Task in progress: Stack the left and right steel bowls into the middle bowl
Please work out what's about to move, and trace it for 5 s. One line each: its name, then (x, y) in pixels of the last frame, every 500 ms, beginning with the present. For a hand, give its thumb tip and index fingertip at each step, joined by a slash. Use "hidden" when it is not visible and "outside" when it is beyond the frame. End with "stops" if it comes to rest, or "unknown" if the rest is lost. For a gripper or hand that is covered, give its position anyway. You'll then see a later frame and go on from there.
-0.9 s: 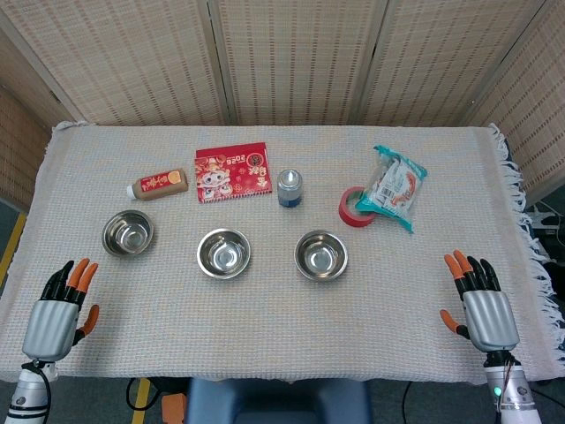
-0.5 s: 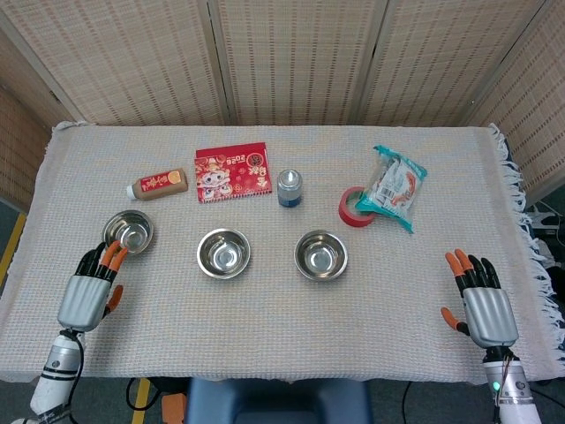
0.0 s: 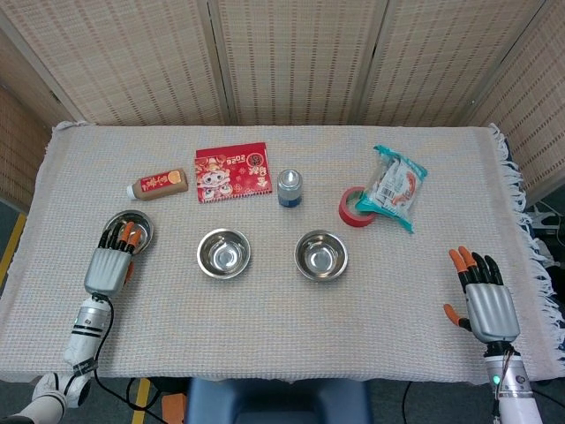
steel bowl: (128, 233) (128, 233) (131, 223) (187, 231) (227, 254) stops
steel bowl: (320, 255) (320, 255) (320, 255) (320, 255) (320, 255) (320, 255) (320, 255) (311, 255) (266, 251) (237, 251) (226, 253)
left robot hand: (132, 264)/(139, 231) (125, 260)/(127, 240) (128, 248)/(125, 235) (179, 261)/(181, 246) (217, 274)/(224, 262) (193, 284)/(209, 257) (109, 301)/(111, 262) (82, 302)/(77, 261) (75, 300)/(69, 259) (66, 299)/(57, 257) (63, 301)/(54, 259)
right robot hand: (446, 306)/(451, 250) (444, 307)/(449, 251) (443, 309)/(448, 254) (439, 314)/(442, 257) (442, 316)/(447, 259) (423, 310)/(422, 257) (359, 284)/(348, 249) (314, 282)/(307, 261) (280, 275)/(273, 258) (256, 273)/(247, 255) (265, 278)/(245, 245)

